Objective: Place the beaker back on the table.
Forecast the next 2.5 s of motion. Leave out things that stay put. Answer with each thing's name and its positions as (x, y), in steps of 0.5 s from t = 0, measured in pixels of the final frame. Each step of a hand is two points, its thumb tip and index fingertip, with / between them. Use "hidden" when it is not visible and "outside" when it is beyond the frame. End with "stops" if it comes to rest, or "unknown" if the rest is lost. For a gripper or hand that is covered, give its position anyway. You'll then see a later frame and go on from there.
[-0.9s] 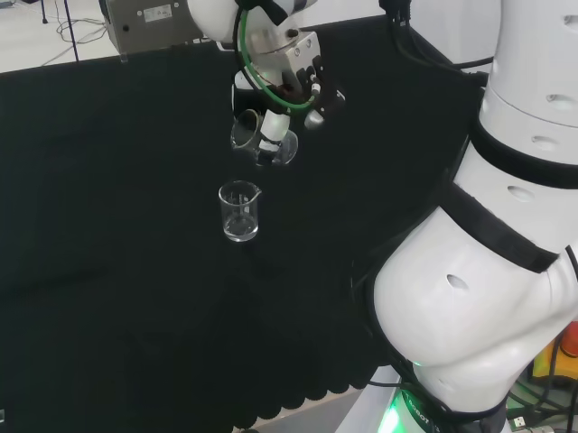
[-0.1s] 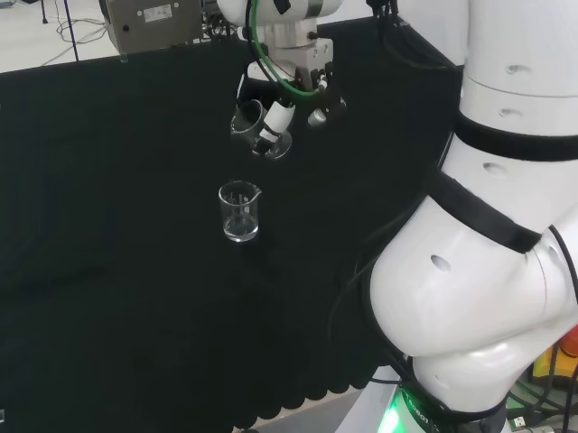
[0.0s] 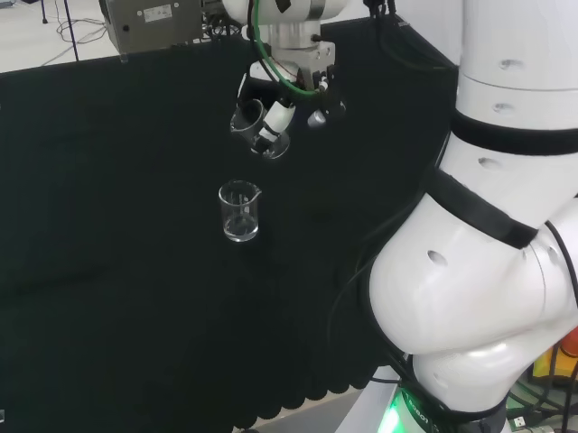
clear glass beaker: (260, 130) (260, 133) (261, 139) stops
five-fingered robot hand: (256, 150)/(241, 110) (256, 150)/(245, 113) (258, 155)/(249, 119) stops

